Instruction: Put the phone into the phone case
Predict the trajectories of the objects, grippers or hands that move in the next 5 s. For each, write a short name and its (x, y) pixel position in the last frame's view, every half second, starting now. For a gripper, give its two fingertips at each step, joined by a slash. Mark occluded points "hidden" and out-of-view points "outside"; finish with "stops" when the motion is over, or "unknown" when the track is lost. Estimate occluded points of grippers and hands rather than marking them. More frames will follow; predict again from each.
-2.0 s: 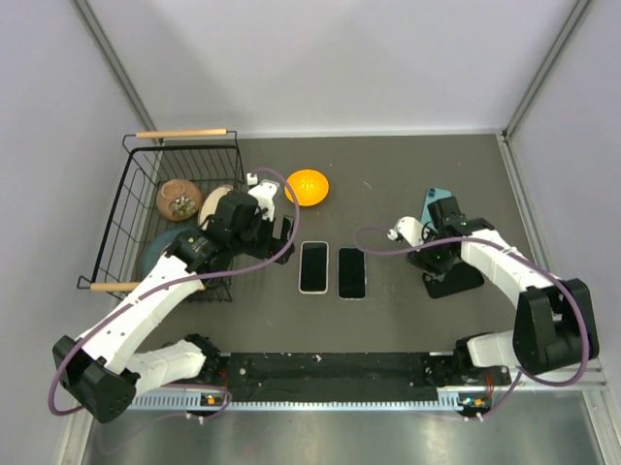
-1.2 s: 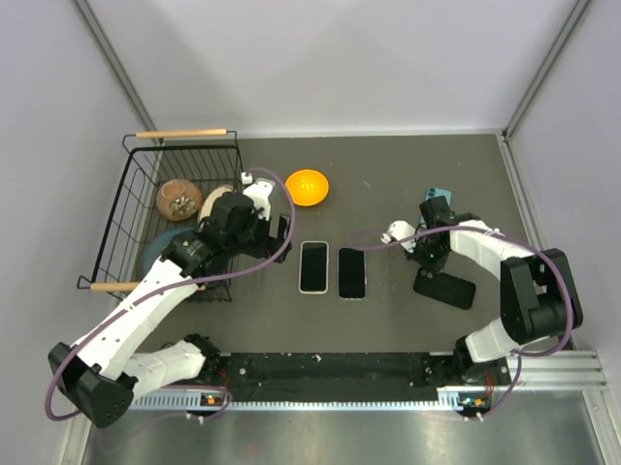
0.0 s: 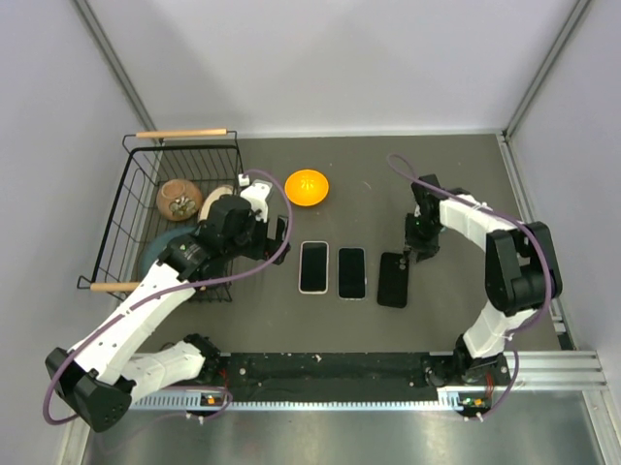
teal phone: (436, 209) (436, 209) (436, 209) (435, 209) (429, 214) (415, 223) (378, 232) (359, 242) (355, 243) (351, 239) (347, 236)
robot's left gripper: (256, 237)/(288, 246) (256, 236)/(288, 246) (255, 236)/(288, 246) (256, 236)/(288, 247) (262, 234)/(292, 245) (288, 214)/(315, 222) (324, 203)/(345, 205) (340, 215)/(357, 214) (350, 222)/(360, 221) (350, 224)/(350, 223) (343, 209)/(344, 208)
robot's right gripper: (406, 259)/(415, 260) (424, 205)/(453, 210) (421, 208)/(448, 213) (425, 210)/(444, 214) (423, 216)/(442, 220) (407, 226)/(426, 229) (365, 237)/(380, 234) (351, 245)/(364, 239) (351, 252)/(363, 245) (355, 250)/(362, 246) (345, 252)/(362, 243)

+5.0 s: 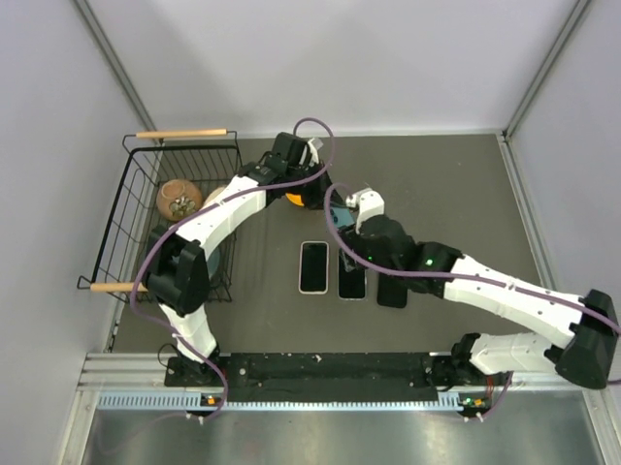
teal phone: (346, 235) (353, 235) (371, 248) (388, 261) (391, 269) (392, 275) stops
robot's left gripper: (344, 206)/(345, 205) (342, 203)/(342, 203) (335, 212)/(348, 202) (319, 194)/(343, 182) (324, 216)/(337, 216) (357, 259)/(357, 259) (372, 272)/(372, 272) (373, 275)/(373, 275) (374, 279)/(374, 279) (375, 284)/(375, 284) (376, 285)/(376, 285)
robot's right gripper: (342, 250)/(360, 241) (352, 233)/(359, 229) (360, 233)/(360, 233) (384, 253)/(384, 253) (388, 278)/(388, 278) (389, 282)/(389, 282) (390, 284)/(390, 284) (391, 281)/(394, 283) (392, 281)/(392, 281) (387, 278)/(387, 278) (389, 272)/(396, 276)

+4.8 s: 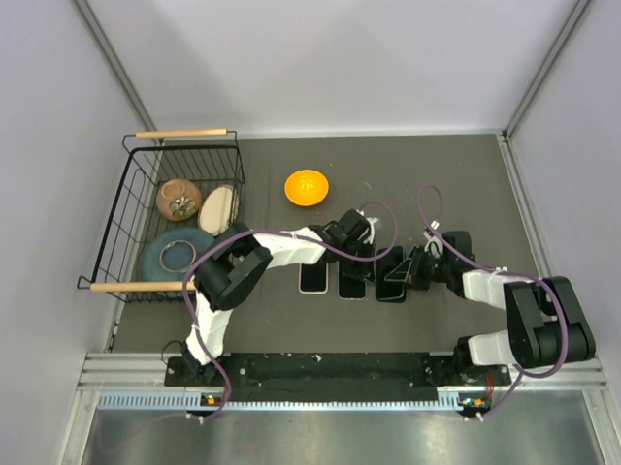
black phone case: (391, 276) (394, 275) (394, 275) (392, 275) (392, 275) (392, 274) (391, 273) (390, 272) (393, 273) (389, 256) (387, 251)
teal phone: (390, 273) (394, 275) (394, 275) (392, 275) (392, 275) (392, 274) (391, 272) (390, 271) (393, 273) (389, 256) (387, 251)
robot's left gripper: (375, 283)/(375, 283) (372, 279)/(376, 279) (376, 269)/(387, 271) (376, 271)/(386, 272) (377, 270)/(381, 271) (377, 271)/(379, 271) (377, 271)/(378, 271) (376, 271)/(378, 271) (375, 272)/(381, 273) (355, 234)/(376, 235) (370, 246)/(381, 246)
robot's right gripper: (386, 278)/(388, 279) (402, 263)/(411, 267) (410, 269)/(412, 270) (403, 267)/(404, 268) (399, 264)/(410, 268) (393, 264)/(404, 271) (389, 262)/(396, 269) (391, 266)/(394, 268) (396, 269)/(396, 269) (394, 251)/(394, 251) (390, 248)/(390, 248)

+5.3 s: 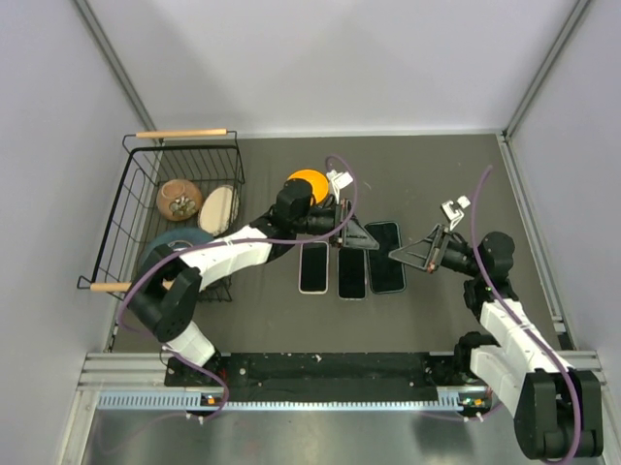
black phone case: (385, 258) (382, 255) (381, 254) (377, 264) (374, 273) (372, 272) (370, 271) (373, 271) (379, 270) (386, 268) (387, 270)
teal phone: (385, 258) (382, 255) (381, 254) (377, 264) (374, 273) (372, 272) (370, 271) (373, 271) (379, 270) (386, 268) (387, 270)
robot's left gripper: (378, 246)/(379, 246) (375, 243)/(376, 242) (374, 242)/(375, 242) (371, 252)/(371, 252) (369, 260)/(370, 260) (369, 260)/(369, 259) (366, 259)/(367, 259) (366, 257)/(367, 257) (358, 253)/(366, 254) (318, 225)/(340, 239) (295, 231)/(321, 248)
robot's right gripper: (389, 253)/(389, 253) (388, 274)/(388, 274) (388, 278)/(388, 278) (389, 259)/(392, 259) (389, 247)/(391, 247) (388, 244)/(388, 244) (383, 244)/(386, 244) (374, 266)/(379, 265) (379, 266)/(379, 266) (391, 270)/(391, 270) (392, 269)/(392, 269)

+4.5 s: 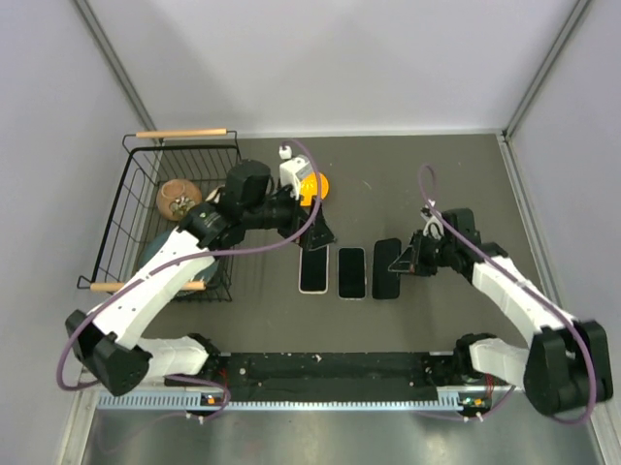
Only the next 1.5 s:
robot's left gripper: (314, 224)/(337, 239) (295, 232)/(320, 248) (289, 230)/(316, 246) (282, 226)/(310, 244)
robot's right gripper: (392, 270)/(392, 270) (392, 269)/(392, 269) (392, 268)/(398, 271) (396, 242)/(421, 249)

